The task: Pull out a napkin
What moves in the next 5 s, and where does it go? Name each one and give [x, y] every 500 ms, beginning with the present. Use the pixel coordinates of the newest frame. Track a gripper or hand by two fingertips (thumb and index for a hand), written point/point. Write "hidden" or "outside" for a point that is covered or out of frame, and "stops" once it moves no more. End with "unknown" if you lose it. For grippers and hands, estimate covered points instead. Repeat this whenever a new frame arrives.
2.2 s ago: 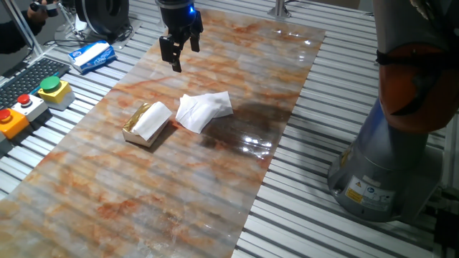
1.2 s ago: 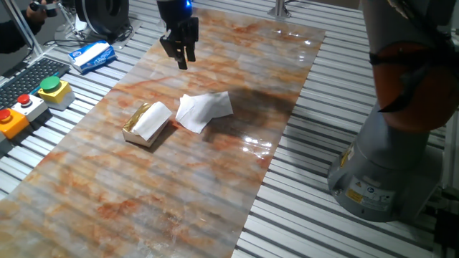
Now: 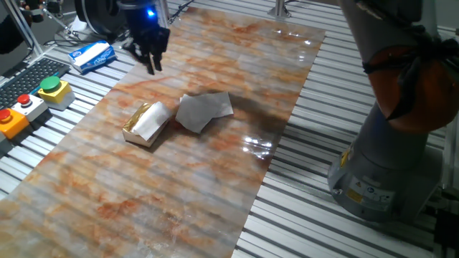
human hand: [25, 11]/[29, 4] [25, 11]/[32, 4] [27, 12]/[39, 4] outside outside outside outside outside outside outside outside
gripper: [153, 73]/[158, 70] [150, 83]/[152, 81] [146, 83]/[148, 82] [142, 84]/[151, 80] [142, 84]/[151, 80] [142, 85]/[151, 80] [134, 92]/[150, 85] [138, 106]/[153, 99] [140, 111]/[155, 104] [139, 108]/[158, 98] [140, 111]/[160, 100]

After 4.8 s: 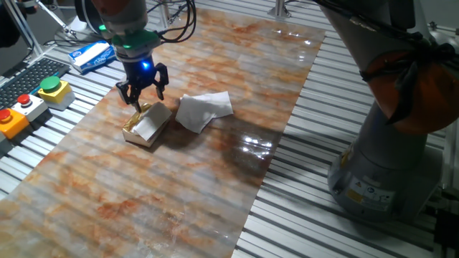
white napkin: [152, 120] [152, 120] [152, 121] [151, 122] [146, 121] [146, 109] [153, 95] [167, 84] [181, 73] [177, 105] [183, 109]
gripper: [139, 109]/[160, 99] [140, 111]/[161, 101] [142, 114]/[160, 105] [146, 113]/[155, 108] [148, 109]/[148, 109] [145, 97]/[145, 97] [151, 80]/[151, 80] [163, 65]/[163, 65] [174, 60]/[174, 60] [171, 67]/[175, 63] [167, 70]/[176, 63]

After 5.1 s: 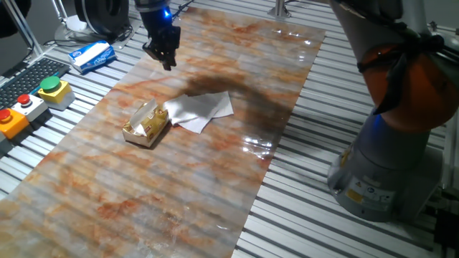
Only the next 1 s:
gripper: [167, 69]/[174, 65] [160, 71]/[160, 71] [162, 71]/[162, 71]

